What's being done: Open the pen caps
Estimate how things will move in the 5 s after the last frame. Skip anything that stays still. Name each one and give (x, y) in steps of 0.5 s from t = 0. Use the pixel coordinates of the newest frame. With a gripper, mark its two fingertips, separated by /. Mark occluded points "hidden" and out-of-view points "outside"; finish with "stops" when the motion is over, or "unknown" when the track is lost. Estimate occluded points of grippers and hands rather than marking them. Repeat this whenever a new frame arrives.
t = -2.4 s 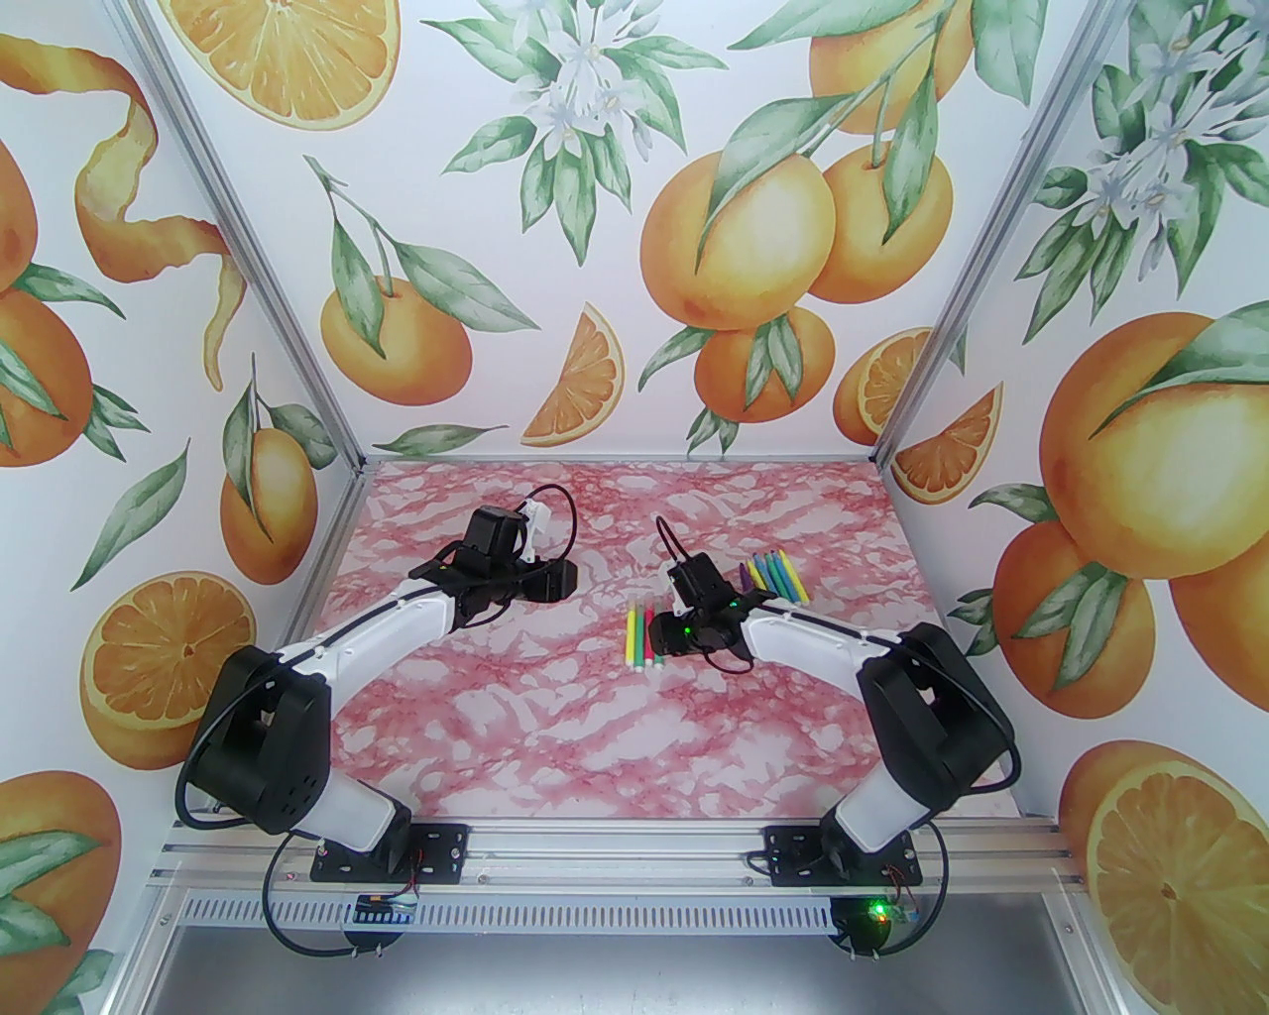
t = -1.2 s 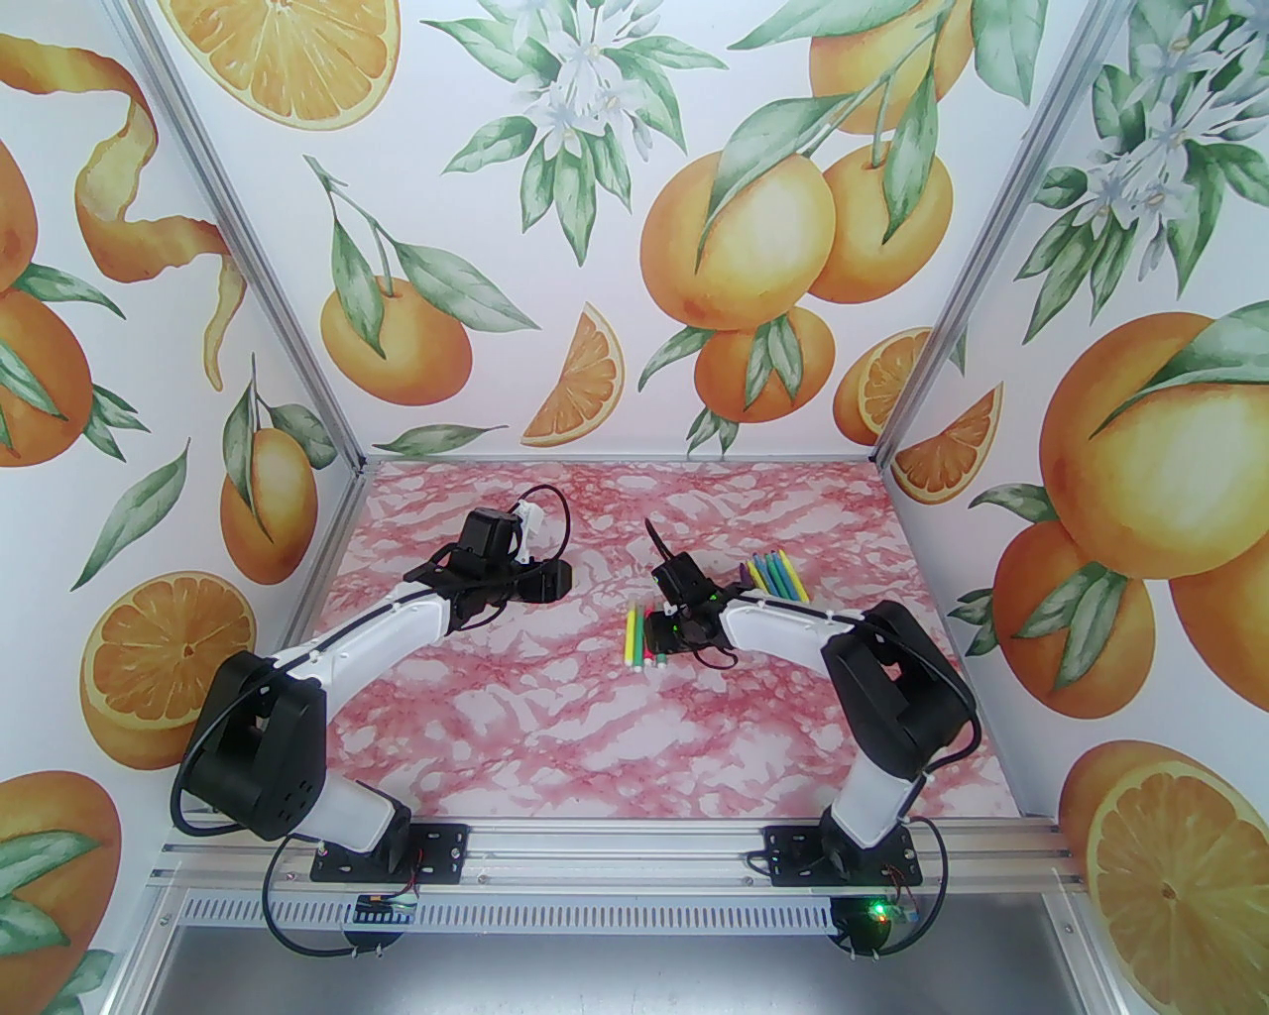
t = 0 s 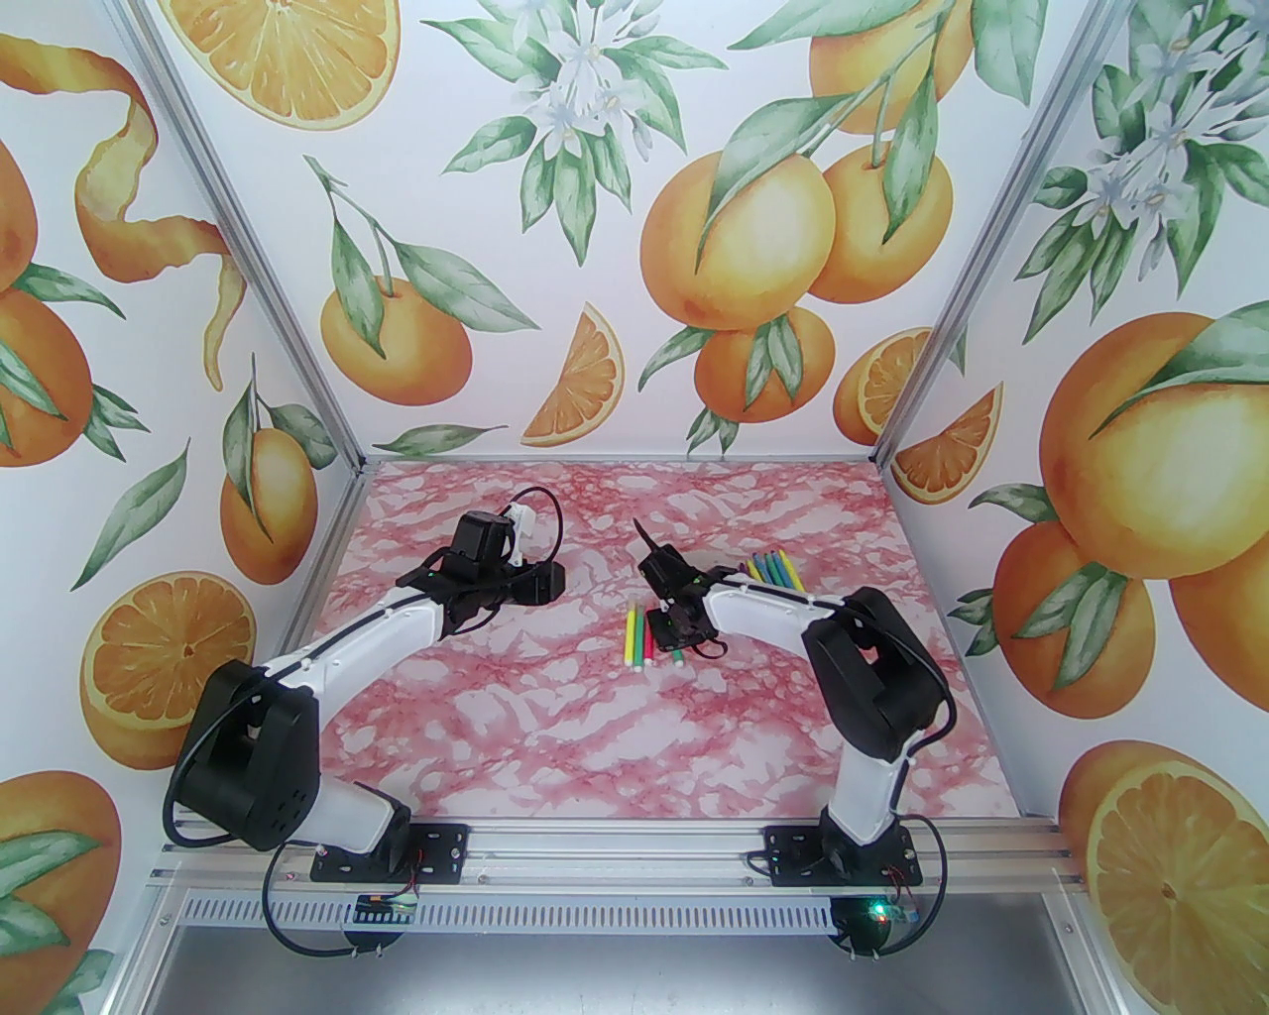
green highlighter pen: (670, 632) (672, 630) (674, 628) (684, 620) (679, 622) (664, 618) (654, 616) (646, 615) stops
clear pen cap: (660, 603) hidden hidden hidden hidden (644, 585) (638, 583) (629, 581) stops
left gripper: (563, 577)/(561, 589) (557, 575)/(555, 587) (553, 575)/(551, 587) (557, 573)/(555, 585) (575, 570)/(573, 583) (596, 566)/(594, 580) (616, 565)/(614, 579) (626, 565)/(624, 579) stops
right gripper: (664, 638)/(674, 636) (666, 636)/(676, 634) (668, 632)/(678, 630) (678, 624)/(688, 623) (674, 622)/(682, 620) (660, 617)/(667, 615) (650, 615)/(656, 613) (644, 617)/(650, 615) stops

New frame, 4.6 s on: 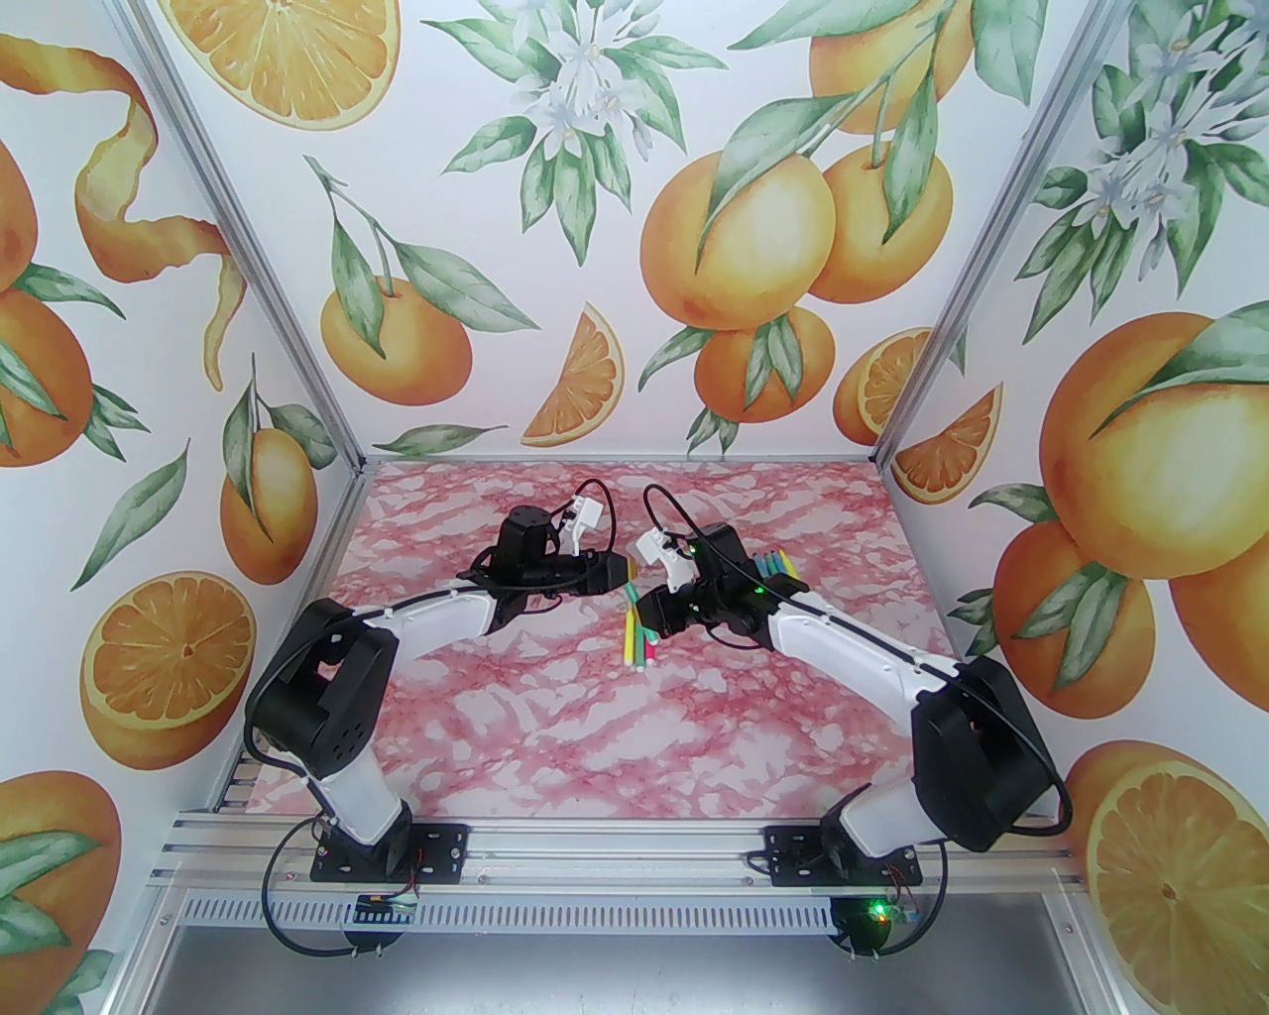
clear pen cap: (625, 579) (628, 578) (629, 576) (629, 575) (629, 575) (628, 575) (624, 575) (620, 573) (617, 571) (613, 567) (593, 516)
left gripper: (631, 565)/(629, 579) (631, 565)/(629, 578) (631, 565)/(629, 576) (631, 565)/(629, 575) (631, 567)/(629, 575) (630, 565)/(628, 573) (628, 565)/(626, 573) (624, 563)/(622, 571) (621, 561)/(619, 569) (619, 557)/(617, 565) (596, 505)/(596, 512)
right gripper: (640, 615)/(646, 613) (639, 615)/(645, 613) (638, 615)/(644, 613) (639, 615)/(645, 613) (641, 619)/(647, 617) (642, 619)/(648, 617) (640, 620)/(646, 618) (640, 618)/(646, 616) (638, 617)/(644, 615) (637, 615)/(643, 613) (640, 643)/(646, 641)

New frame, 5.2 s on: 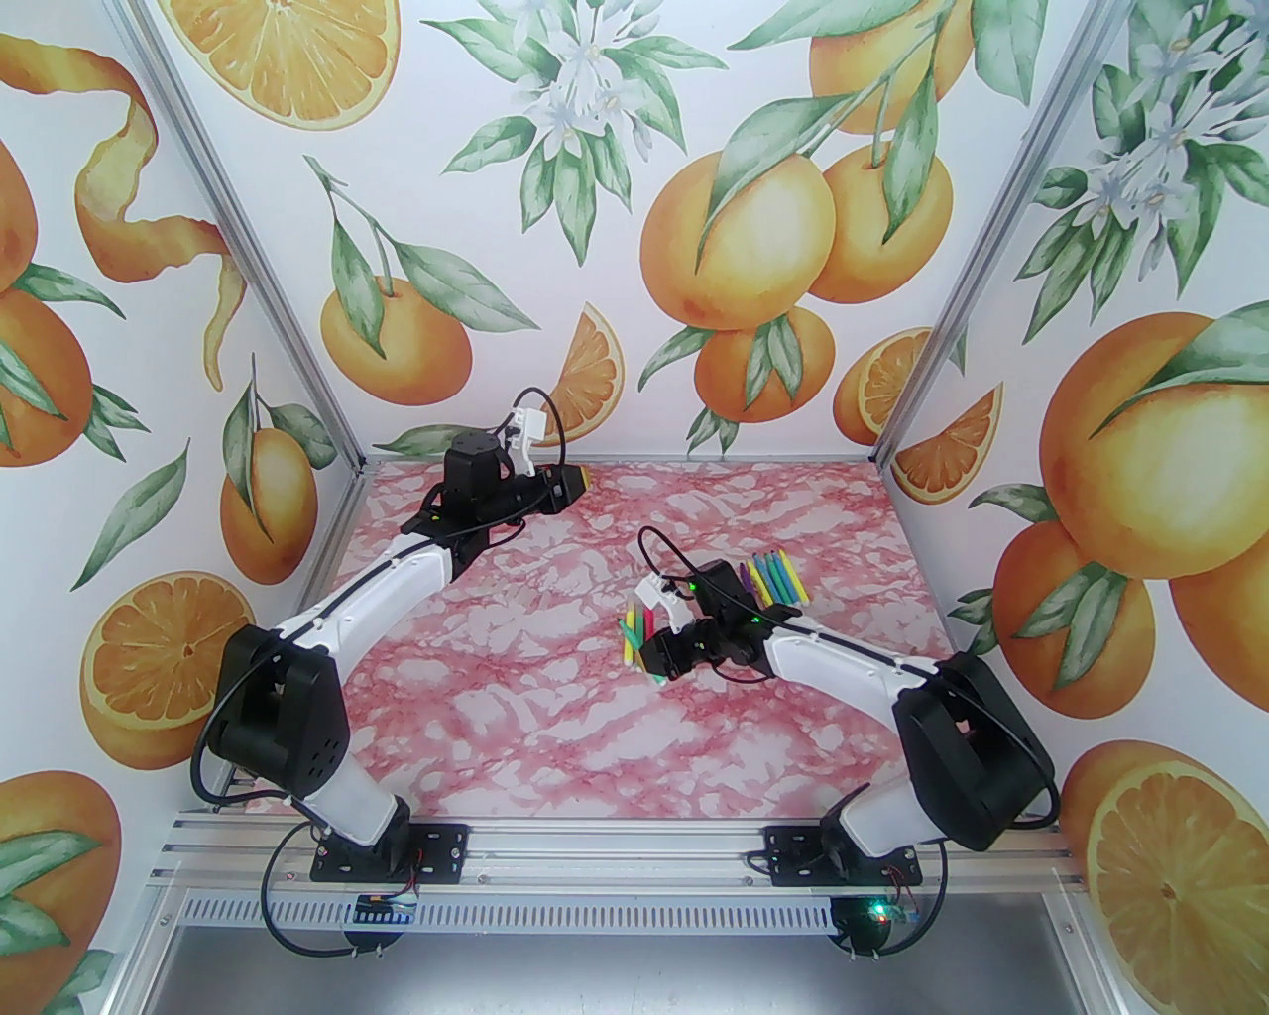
green highlighter pen: (640, 652) (672, 620) (714, 589) (728, 587) (732, 590) (737, 593) (740, 595) stops
clear pen cap: (583, 490) (573, 529) hidden hidden hidden hidden hidden hidden hidden (565, 605) (565, 605)
left gripper: (585, 478)/(585, 486) (577, 519)/(575, 527) (573, 561)/(569, 567) (573, 583)/(567, 585) (572, 590)/(566, 592) (570, 597)/(564, 599) (569, 601)/(563, 603) (571, 601)/(559, 603) (572, 597)/(559, 599) (577, 585)/(565, 589) (587, 571)/(579, 581)
right gripper: (642, 658)/(648, 656) (670, 628)/(676, 626) (710, 605)/(718, 603) (722, 605)/(730, 603) (726, 603)/(735, 601) (731, 602)/(740, 600) (734, 601)/(744, 599) (736, 601)/(746, 599) (734, 601)/(748, 599) (734, 593)/(749, 591) (700, 599)/(714, 599)

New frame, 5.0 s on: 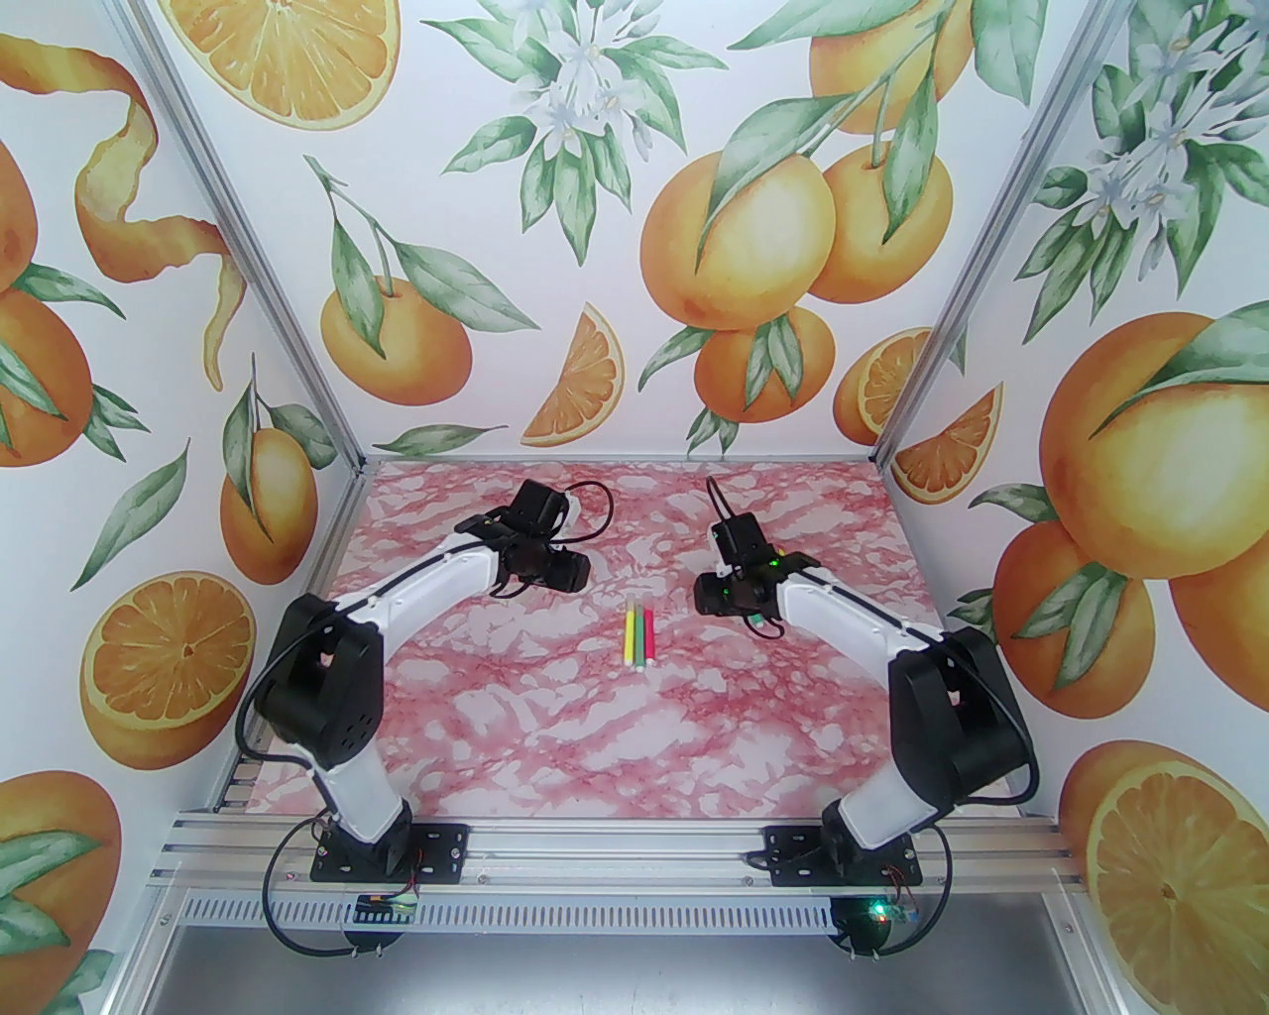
pink highlighter pen: (648, 634) (648, 634) (652, 634) (656, 633) (661, 631) (664, 630) (667, 629) (668, 621) (652, 619) (637, 612) (631, 611)
clear pen cap: (648, 605) (648, 605) (648, 605) (650, 604) (651, 603) (652, 603) (655, 602) (658, 593) (639, 588) (622, 579) (616, 577)
left gripper: (587, 571)/(579, 581) (579, 571)/(577, 583) (572, 578)/(570, 589) (568, 580)/(566, 592) (565, 582)/(563, 594) (562, 583)/(560, 595) (565, 581)/(563, 592) (577, 581)/(575, 593) (603, 576)/(601, 589) (617, 569)/(615, 583) (620, 565)/(618, 579)
right gripper: (700, 599)/(714, 599) (656, 617)/(668, 619) (648, 636)/(660, 637) (651, 639)/(662, 638) (657, 637)/(667, 636) (660, 636)/(670, 634) (662, 635)/(672, 633) (662, 627)/(672, 625) (649, 623)/(656, 621) (637, 616)/(643, 614) (631, 615)/(637, 613)

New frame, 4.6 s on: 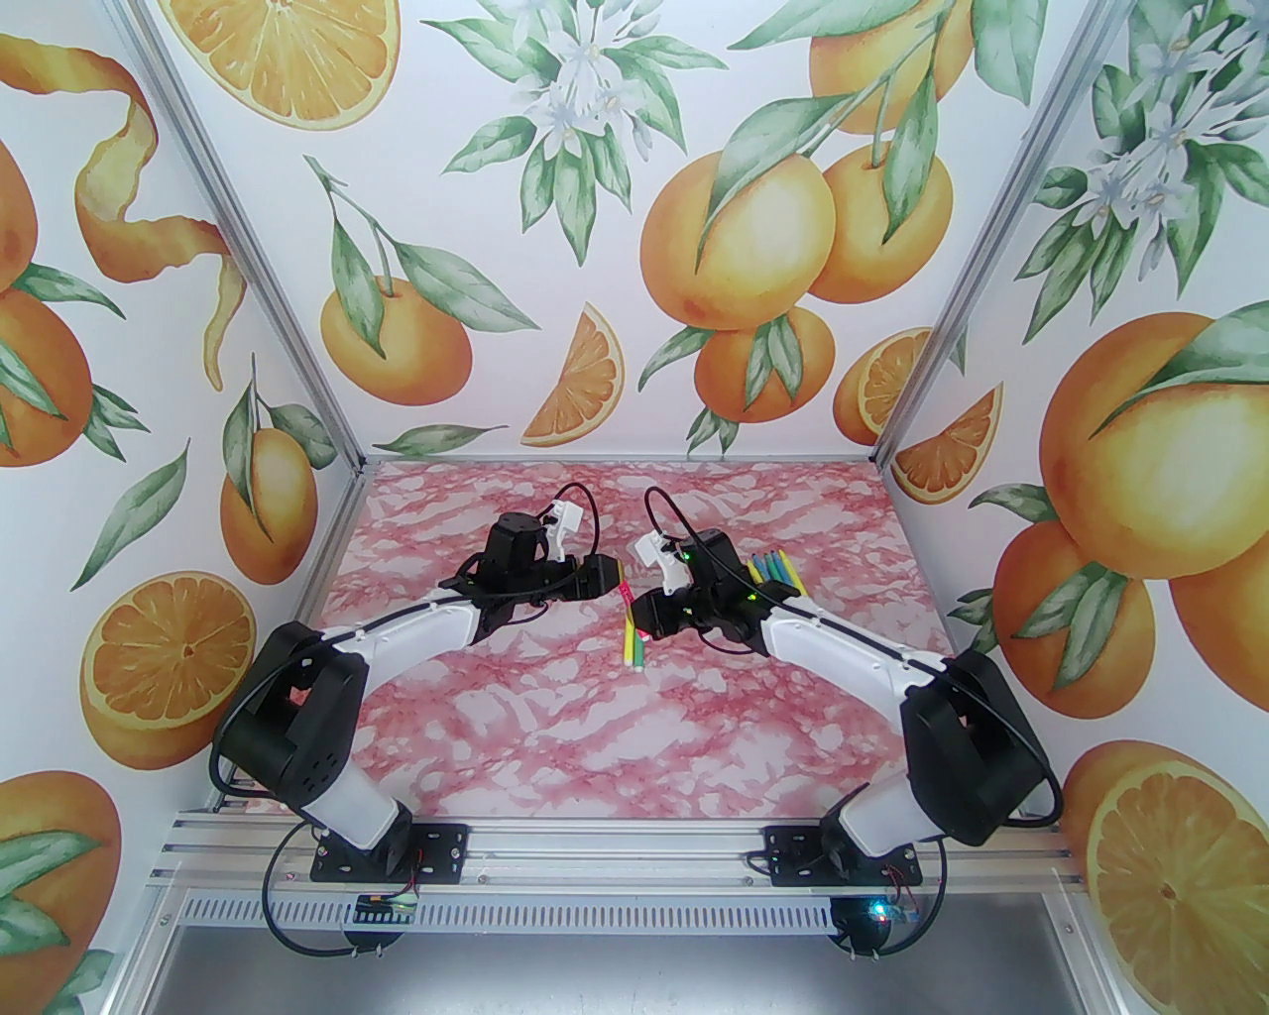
pink highlighter pen: (634, 611) (631, 611) (629, 609) (629, 606) (630, 605) (627, 603) (633, 622) (658, 609) (684, 600) (708, 599) (728, 599)
clear pen cap: (619, 577) (615, 577) (613, 576) (613, 572) (616, 569) (610, 569) (585, 542) (570, 555) hidden hidden hidden
left gripper: (619, 567)/(617, 581) (621, 565)/(619, 579) (620, 564)/(618, 574) (619, 562)/(617, 570) (620, 560)/(618, 568) (614, 557)/(612, 565) (587, 532)/(587, 540) (572, 548)/(570, 556) (569, 570)/(566, 577) (572, 589)/(568, 593) (575, 605)/(569, 607)
right gripper: (634, 615)/(640, 613) (631, 615)/(637, 613) (629, 615)/(634, 613) (629, 614)/(634, 612) (629, 611)/(634, 609) (627, 611)/(633, 609) (633, 631)/(639, 629) (657, 623)/(664, 621) (682, 614)/(689, 612) (704, 610)/(712, 608) (722, 607)/(730, 605)

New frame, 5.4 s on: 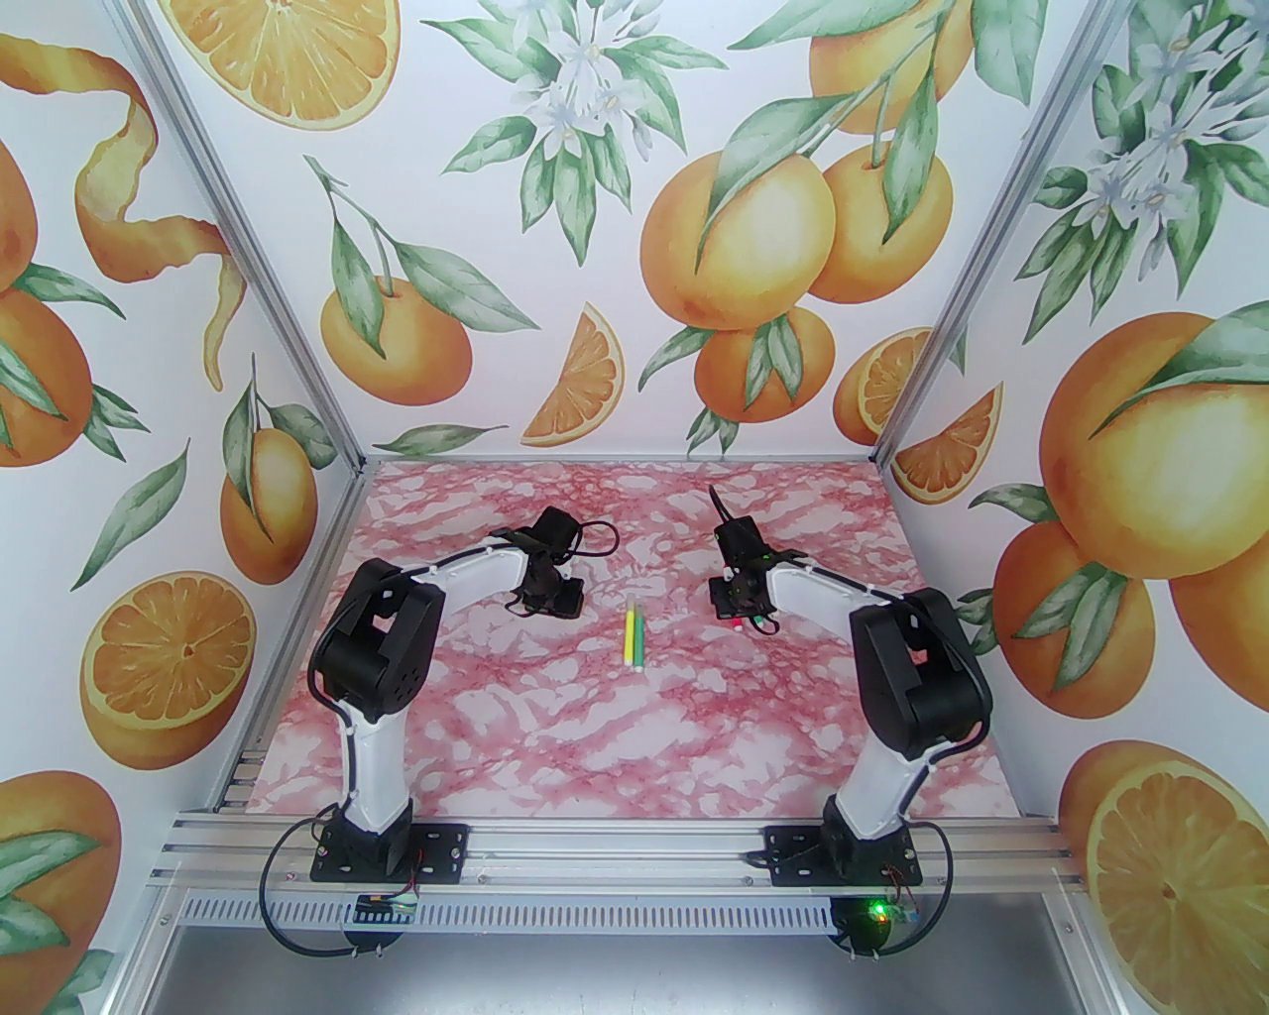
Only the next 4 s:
left gripper: (577, 605)/(571, 607) (577, 606)/(571, 608) (578, 605)/(568, 609) (585, 592)/(574, 599) (588, 584)/(580, 592) (586, 582)/(581, 591) (579, 579)/(576, 590) (570, 576)/(568, 588) (561, 577)/(559, 589)
right gripper: (724, 607)/(732, 605) (725, 607)/(733, 605) (726, 607)/(736, 605) (724, 605)/(739, 603) (712, 605)/(728, 603) (694, 606)/(708, 604) (660, 618)/(674, 618) (636, 635)/(650, 635) (634, 643)/(646, 643)

